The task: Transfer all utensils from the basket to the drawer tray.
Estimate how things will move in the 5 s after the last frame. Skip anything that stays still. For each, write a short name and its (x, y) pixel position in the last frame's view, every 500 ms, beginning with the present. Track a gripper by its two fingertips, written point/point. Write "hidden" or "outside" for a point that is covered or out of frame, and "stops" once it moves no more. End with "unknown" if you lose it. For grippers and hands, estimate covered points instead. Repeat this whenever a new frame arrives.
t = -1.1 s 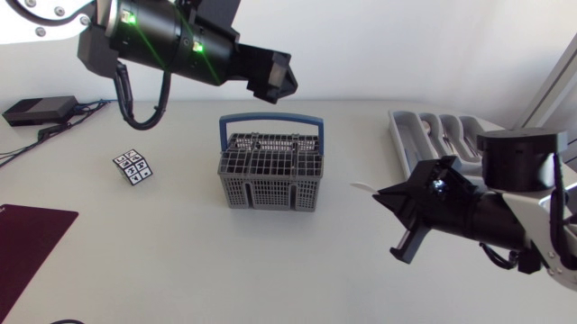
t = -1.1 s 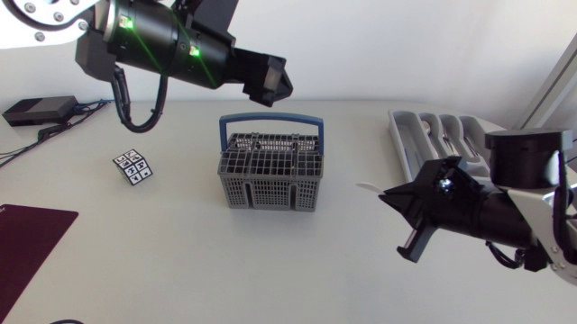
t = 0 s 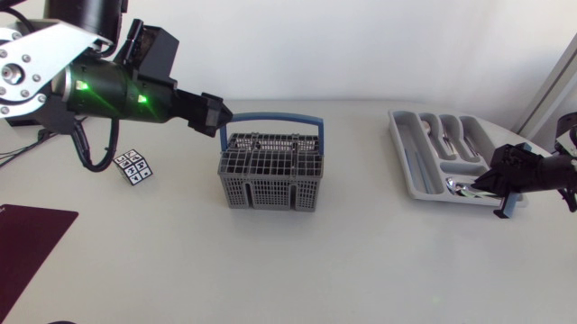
robot's left gripper: (213, 109)/(213, 109) (197, 120)/(197, 120) (187, 125)/(187, 125) (174, 129)/(174, 129) (161, 146)/(161, 146) (151, 167)/(151, 167) (130, 178)/(130, 178) (123, 178)/(123, 178) (85, 181)/(135, 194) (79, 197)/(129, 203) (71, 196)/(122, 200)
robot's right gripper: (471, 188)/(471, 188) (474, 192)/(475, 192) (476, 195)/(480, 183) (487, 175)/(503, 152) (435, 171)/(462, 142) (357, 174)/(377, 153) (314, 155)/(318, 152) (310, 160)/(313, 157) (366, 149)/(385, 136) (422, 173)/(470, 150) (449, 184)/(504, 167)

